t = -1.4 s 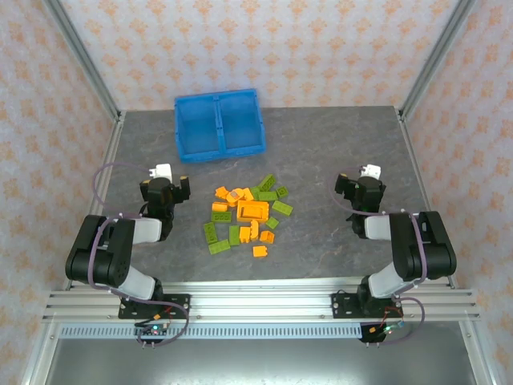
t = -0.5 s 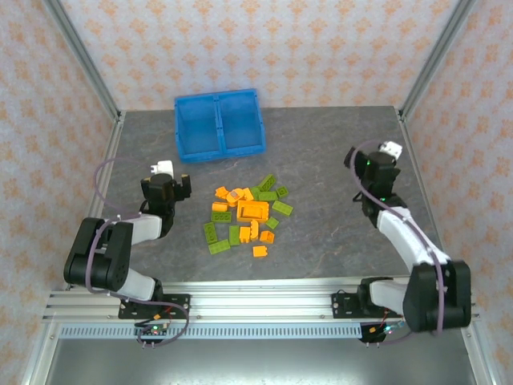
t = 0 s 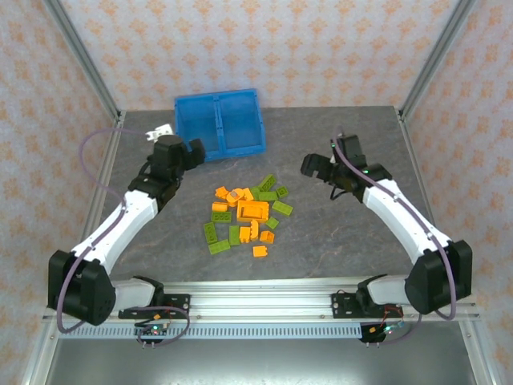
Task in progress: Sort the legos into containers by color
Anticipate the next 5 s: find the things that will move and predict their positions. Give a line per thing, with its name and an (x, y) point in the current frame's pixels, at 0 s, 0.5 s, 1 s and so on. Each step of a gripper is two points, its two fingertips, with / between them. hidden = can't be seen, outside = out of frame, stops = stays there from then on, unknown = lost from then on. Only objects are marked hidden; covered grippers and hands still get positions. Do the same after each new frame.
small orange square brick: (220, 191) hidden hidden hidden hidden hidden (205, 144) stops
long green brick: (221, 217) (221, 217) (221, 217) (221, 217) (221, 217) (221, 217) (221, 217) (221, 217) (215, 217) (207, 221) (206, 220)
robot's left gripper: (165, 154)/(194, 144) (205, 194)/(225, 187) (215, 193)/(226, 189) (212, 186)/(219, 184) (194, 118)/(201, 115) (194, 123)/(202, 119) (186, 118)/(199, 112) (212, 177)/(230, 175) (206, 207)/(231, 210) (210, 205)/(227, 206) (207, 191)/(221, 191)
robot's right gripper: (309, 165)/(335, 175) (298, 173)/(325, 180) (299, 174)/(326, 181) (299, 174)/(326, 182) (299, 174)/(326, 182) (302, 172)/(329, 181) (302, 171)/(328, 181) (296, 173)/(322, 182) (293, 168)/(318, 178) stops

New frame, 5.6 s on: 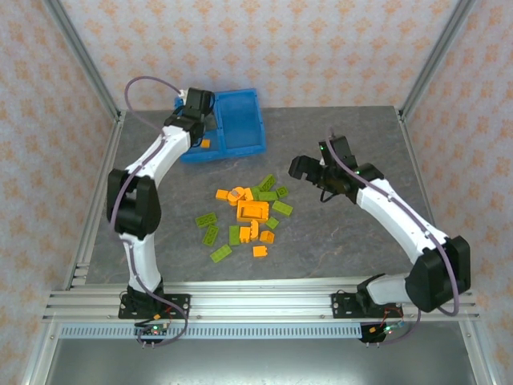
orange window frame piece: (252, 211) (252, 211) (252, 211) (252, 211) (252, 211) (252, 209) (245, 185) (221, 110) (208, 126) (203, 137) (204, 140)
robot's left gripper: (193, 121)/(206, 118) (195, 130)/(206, 125) (192, 126)/(207, 119) (212, 144)/(229, 139) (227, 206)/(241, 205) (237, 211)/(239, 210) (234, 189)/(235, 189) (202, 113)/(203, 113) (185, 117)/(188, 116) (183, 113)/(192, 111) (204, 141)/(215, 139)

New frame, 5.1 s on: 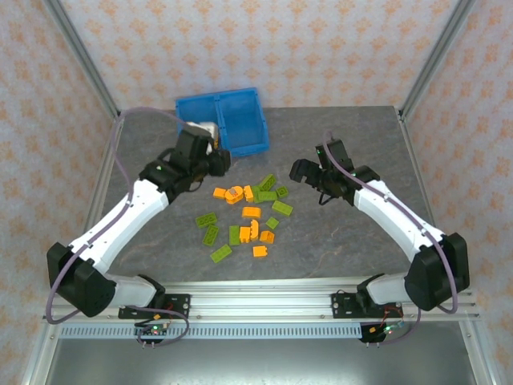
orange rounded printed brick: (234, 195) hidden (234, 195) hidden hidden hidden (222, 151) hidden hidden hidden (201, 126)
robot's left gripper: (212, 155)/(225, 155) (222, 184)/(242, 192) (231, 184)/(248, 195) (230, 187)/(245, 195) (228, 190)/(241, 197) (230, 193)/(240, 197) (204, 143)/(216, 144) (194, 118)/(204, 117) (190, 113)/(205, 110) (200, 129)/(217, 125) (238, 187)/(253, 185)

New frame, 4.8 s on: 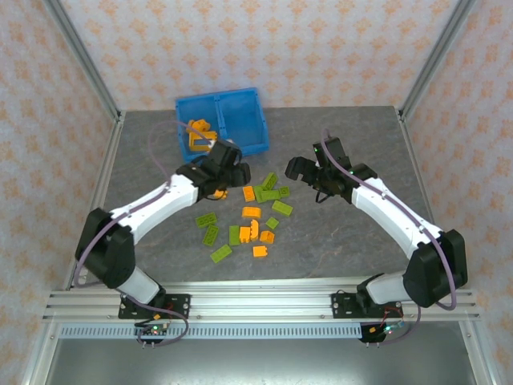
small orange brick: (248, 193) hidden hidden hidden hidden hidden hidden hidden hidden (210, 128) (210, 128)
robot's left gripper: (228, 174)/(244, 172) (240, 196)/(255, 195) (241, 196)/(251, 195) (238, 182)/(244, 182) (200, 112)/(206, 111) (202, 122)/(209, 120) (198, 120)/(209, 117) (215, 161)/(231, 162) (211, 187)/(231, 190) (214, 189)/(229, 192) (213, 191)/(223, 192)

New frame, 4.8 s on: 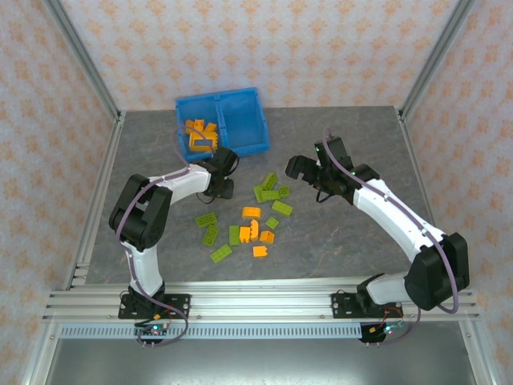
small orange brick: hidden hidden hidden (250, 206) hidden hidden hidden hidden (204, 140) stops
robot's left gripper: (215, 191)/(226, 192) (211, 173)/(221, 173) (218, 156)/(237, 156) (234, 198)/(255, 201) (241, 206)/(260, 207) (243, 204)/(253, 204) (195, 132)/(205, 129) (194, 123)/(209, 120) (188, 119)/(206, 114) (188, 145)/(217, 147) (186, 171)/(215, 181)
robot's right gripper: (292, 169)/(317, 179) (292, 168)/(318, 179) (287, 173)/(313, 180) (264, 191)/(292, 190) (277, 187)/(306, 187) (278, 186)/(308, 187) (279, 185)/(309, 186) (285, 181)/(316, 183) (285, 186)/(315, 188) (274, 204)/(302, 201) (276, 207)/(291, 203)

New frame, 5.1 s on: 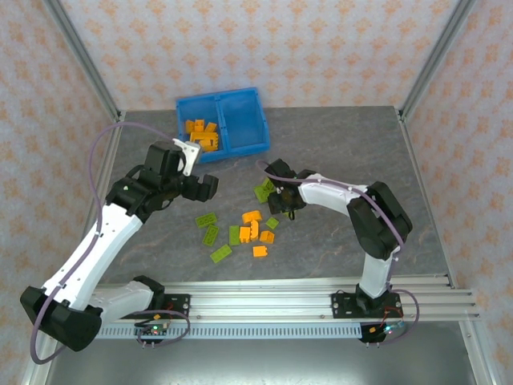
long green brick: (283, 209) hidden hidden hidden hidden hidden (233, 140) stops
robot's left gripper: (182, 171)/(212, 181) (180, 170)/(211, 180) (201, 175)/(226, 190) (192, 173)/(218, 189) (190, 172)/(218, 188) (190, 172)/(218, 188) (200, 175)/(224, 191) stops
robot's right gripper: (276, 207)/(290, 203) (282, 210)/(292, 208) (273, 161)/(282, 160) (238, 108)/(246, 108) (236, 126)/(248, 125) (253, 123)/(269, 121) (275, 180)/(298, 178) (281, 191)/(296, 190) (284, 194)/(294, 194) (287, 182)/(295, 182) (255, 119)/(263, 121)

